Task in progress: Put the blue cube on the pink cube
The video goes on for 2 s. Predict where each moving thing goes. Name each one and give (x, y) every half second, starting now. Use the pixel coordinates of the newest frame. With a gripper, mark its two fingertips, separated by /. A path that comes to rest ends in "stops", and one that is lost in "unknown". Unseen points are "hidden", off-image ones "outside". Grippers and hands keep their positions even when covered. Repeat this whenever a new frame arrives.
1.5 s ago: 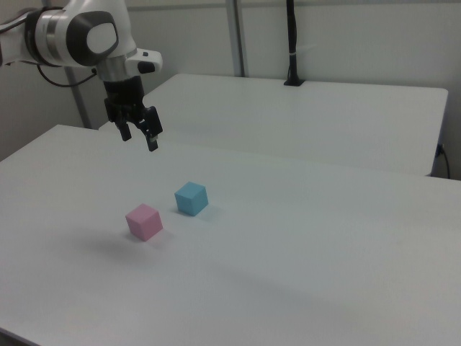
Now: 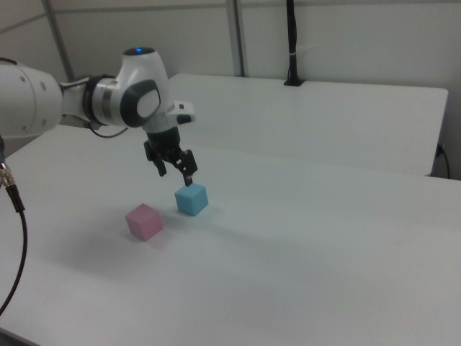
blue cube: (192, 198) (192, 198) (189, 185) (159, 187) (143, 197)
gripper: (188, 184)/(164, 176) (199, 201)/(175, 193) (198, 193)/(183, 189) (166, 185)/(151, 180) (152, 203)/(135, 199)

